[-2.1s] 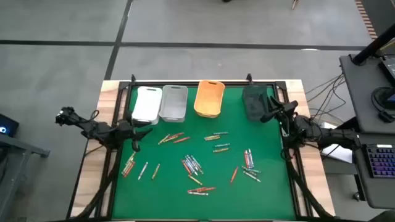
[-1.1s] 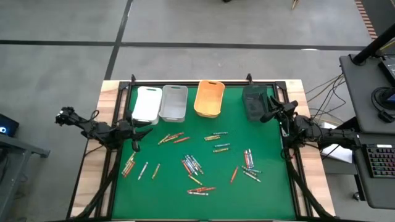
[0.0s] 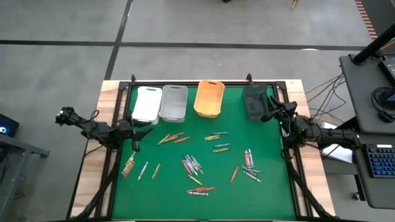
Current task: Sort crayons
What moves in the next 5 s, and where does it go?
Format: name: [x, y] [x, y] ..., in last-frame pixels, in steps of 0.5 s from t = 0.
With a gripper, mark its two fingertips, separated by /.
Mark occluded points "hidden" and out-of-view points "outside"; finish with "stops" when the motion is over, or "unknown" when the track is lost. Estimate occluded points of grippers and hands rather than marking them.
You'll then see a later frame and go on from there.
robot's left gripper: [152, 123]/[153, 128] [142, 115]/[141, 119] [150, 120]/[149, 124] [158, 127]/[158, 131] [163, 131]/[163, 135] [175, 136]/[175, 141] [176, 133]/[178, 138] stops
robot's right gripper: [265, 99]/[267, 98] [249, 116]/[249, 115] [241, 119]/[242, 118] [238, 123]/[239, 121] [230, 126]/[230, 124] [224, 137]/[224, 135] [220, 140]/[220, 138] [225, 145]/[225, 143] [224, 143]/[224, 140] [224, 146]/[224, 141] [224, 145]/[224, 145]

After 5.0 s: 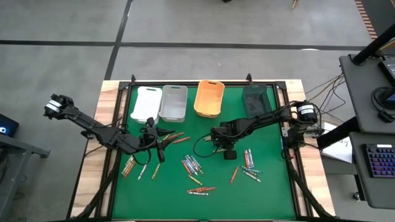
blue crayon: [222, 146] hidden hidden [207, 89] hidden hidden hidden hidden hidden hidden hidden
robot's left gripper: [175, 131]/[177, 136] [174, 129]/[175, 134] [166, 109]/[168, 114] [166, 100]/[169, 104] [172, 110]/[174, 115] [172, 116]/[174, 121] [166, 113]/[167, 118] [162, 110]/[164, 115] stops
robot's right gripper: [224, 145]/[224, 145] [219, 140]/[219, 140] [207, 105]/[207, 105] [217, 86]/[217, 86] [215, 89]/[215, 89] [206, 85]/[206, 85] [207, 91]/[207, 91] [214, 90]/[214, 90] [212, 91]/[212, 91] stops

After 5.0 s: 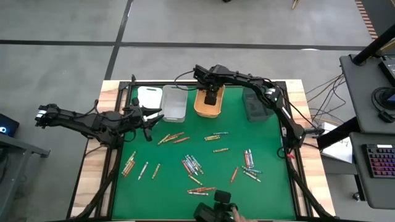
robot's left gripper: [162, 110]/[164, 114] [168, 121]/[169, 125] [168, 138]/[169, 142] [155, 162]/[158, 165] [154, 165]/[160, 170] [154, 165]/[159, 169] [155, 165]/[158, 168] [157, 166]/[157, 166] [163, 151]/[163, 151] [167, 115]/[167, 115] [177, 97]/[177, 97]
robot's right gripper: [212, 94]/[213, 90] [209, 98]/[209, 94] [211, 118]/[211, 114] [214, 130]/[214, 127] [214, 131]/[214, 127] [213, 131]/[213, 127] [213, 131]/[213, 127] [213, 131]/[213, 127] [215, 131]/[215, 128] [221, 134]/[221, 130] [221, 134]/[221, 131]

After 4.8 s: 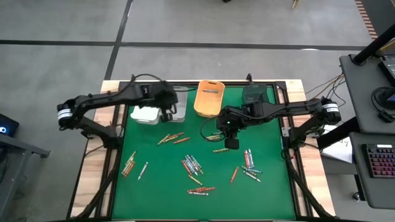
robot's left gripper: [173, 102]/[173, 102] [179, 98]/[179, 98] [177, 98]/[177, 98] [177, 97]/[177, 97] [176, 98]/[176, 98] [177, 97]/[177, 98] [180, 99]/[181, 101] [185, 109]/[186, 111] [187, 120]/[187, 122] stops
robot's right gripper: [221, 134]/[221, 131] [221, 134]/[221, 131] [221, 134]/[221, 131] [219, 134]/[219, 131] [219, 134]/[219, 130] [219, 133]/[219, 130] [221, 136]/[222, 134] [236, 151]/[238, 148] [251, 155]/[253, 153] [254, 154]/[257, 153] [250, 153]/[253, 152]

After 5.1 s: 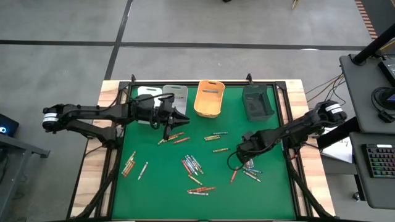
white crayon: [251, 158] [252, 158] [255, 158] [254, 154] [250, 139] [253, 109] [259, 93] [261, 98] [259, 101] [257, 103] [256, 104]
robot's left gripper: [190, 119]/[189, 121] [190, 119]/[189, 121] [190, 119]/[189, 121] [190, 118]/[190, 121] [190, 118]/[190, 120] [190, 118]/[190, 120] [190, 118]/[190, 121] [190, 118]/[190, 121] [190, 118]/[190, 121] [189, 121]/[189, 123] [166, 136]/[167, 138]
robot's right gripper: [250, 153]/[252, 152] [250, 152]/[252, 151] [251, 150]/[252, 150] [252, 147]/[252, 147] [239, 131]/[239, 131] [238, 98]/[238, 98] [251, 88]/[251, 88] [257, 94]/[258, 94] [256, 95]/[258, 94] [253, 93]/[256, 91] [242, 90]/[246, 87]

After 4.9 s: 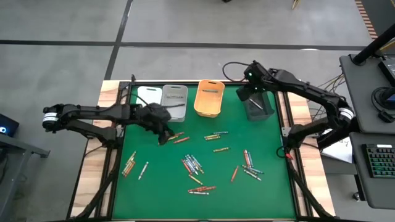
yellow crayon: [175, 97] [175, 97] [175, 97] [175, 97] [175, 97] [175, 97] [175, 97] [175, 99] [175, 105] [174, 111] [174, 111]
white crayon: [143, 171] [143, 171] [143, 171] [143, 171] [143, 171] [143, 170] hidden [189, 136] [189, 134] [188, 130] [185, 129]
robot's left gripper: [172, 134]/[173, 135] [151, 151]/[153, 153] [145, 163]/[146, 164] [144, 168]/[145, 169] [143, 165]/[146, 168] [145, 166]/[145, 167] [166, 153]/[166, 153] [189, 139]/[189, 139] [191, 136]/[191, 136] [190, 130]/[190, 130] [186, 128]/[186, 128]
robot's right gripper: [245, 89]/[248, 86] [233, 98]/[236, 95] [226, 105]/[229, 101] [226, 108]/[228, 105] [225, 109]/[228, 105] [225, 111]/[227, 107] [221, 120]/[223, 116] [206, 128]/[206, 124] [195, 135]/[195, 128] [184, 139]/[183, 131] [183, 135]/[183, 131]

